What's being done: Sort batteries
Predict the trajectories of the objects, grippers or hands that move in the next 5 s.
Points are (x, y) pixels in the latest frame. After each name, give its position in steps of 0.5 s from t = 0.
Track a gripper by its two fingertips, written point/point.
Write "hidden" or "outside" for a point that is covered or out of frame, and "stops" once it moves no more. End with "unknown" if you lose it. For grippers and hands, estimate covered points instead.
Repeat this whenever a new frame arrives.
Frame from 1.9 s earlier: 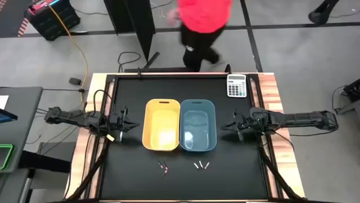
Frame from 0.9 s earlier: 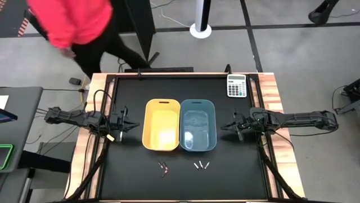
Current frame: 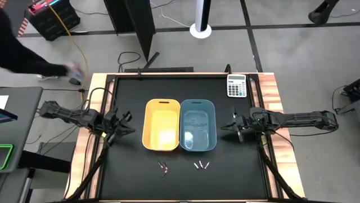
left gripper: (136, 131)/(136, 130) (152, 148)/(152, 146) (155, 170)/(155, 168) (158, 176)/(158, 173) (160, 177)/(160, 171) (163, 177)/(160, 171) (165, 176)/(160, 171) stops
right gripper: (220, 129)/(220, 127) (220, 125)/(220, 123) (222, 119)/(222, 118) stops

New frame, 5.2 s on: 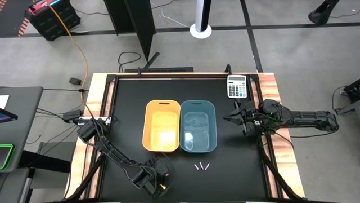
left gripper: (168, 176)/(161, 172) (167, 176)/(162, 173) (167, 176)/(162, 173) (166, 176)/(163, 173) (166, 175)/(163, 173) (165, 175)/(163, 173) (167, 166)/(165, 165) (165, 145)/(163, 143) (162, 145)/(160, 142) (160, 164)/(160, 160) (159, 171)/(161, 167)

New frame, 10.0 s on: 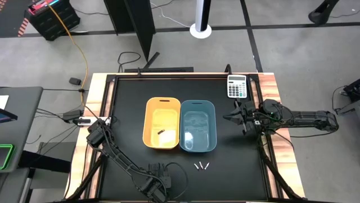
left gripper: (159, 168)/(161, 166) (159, 167)/(161, 165) (159, 165)/(161, 163) (160, 156)/(164, 154) (161, 145)/(166, 143) (163, 143)/(168, 141) (163, 168)/(168, 166) stops

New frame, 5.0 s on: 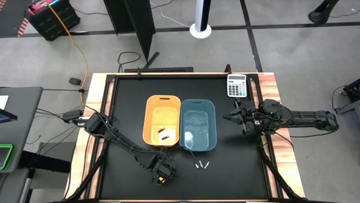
black and copper battery: hidden hidden (186, 160) (187, 168) (187, 169) (187, 169) hidden hidden hidden hidden hidden
left gripper: (163, 167)/(166, 166) (170, 165)/(172, 164) (176, 159)/(178, 157) (181, 170)/(183, 165) (183, 171)/(188, 168) (184, 171)/(189, 168) (184, 170)/(189, 168) (185, 170)/(188, 168) (184, 168)/(187, 166) (181, 165)/(184, 163) (177, 159)/(180, 157)

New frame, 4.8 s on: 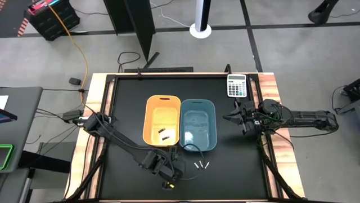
black and copper battery: (161, 130) (161, 130) hidden hidden hidden (155, 131) stops
blue bin: (198, 125) (198, 125) (198, 125) (198, 125) (198, 125) (198, 125) (200, 124) (202, 119) (202, 116) stops
left gripper: (179, 163)/(182, 161) (174, 153)/(177, 152) (172, 135)/(174, 134) (168, 135)/(171, 133) (165, 135)/(167, 131) (168, 140)/(163, 131) (168, 145)/(162, 137) (167, 148)/(162, 140) stops
right gripper: (223, 118)/(223, 117) (223, 118)/(223, 117) (223, 118)/(223, 117) (224, 125)/(224, 124) (226, 133)/(225, 132) (217, 158)/(215, 156) (208, 167)/(206, 164) (206, 171)/(202, 166) (207, 169)/(203, 165) stops

